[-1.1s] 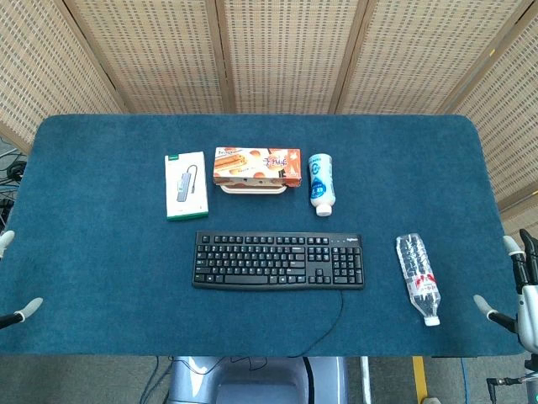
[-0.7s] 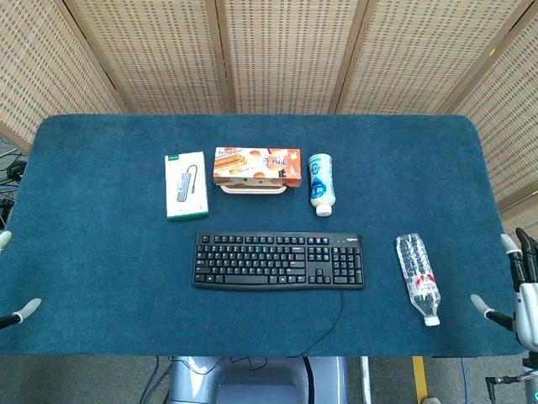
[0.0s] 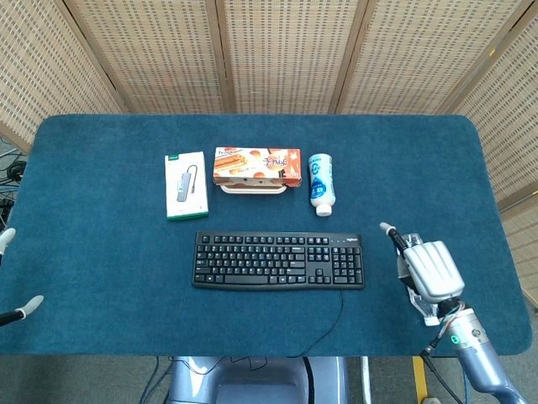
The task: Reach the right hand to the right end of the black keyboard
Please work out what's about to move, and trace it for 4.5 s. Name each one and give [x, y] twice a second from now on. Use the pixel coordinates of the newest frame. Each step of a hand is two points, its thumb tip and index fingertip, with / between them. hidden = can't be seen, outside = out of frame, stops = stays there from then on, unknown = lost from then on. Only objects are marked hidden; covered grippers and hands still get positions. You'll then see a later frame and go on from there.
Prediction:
right robot hand: [407, 263]/[382, 225] [375, 273]/[356, 249] [362, 276]/[345, 257] [360, 274]/[344, 257] [360, 274]/[345, 257] [362, 274]/[348, 258] [361, 274]/[348, 257] [358, 272]/[343, 253] [370, 269]/[354, 240] [418, 268]/[418, 226]

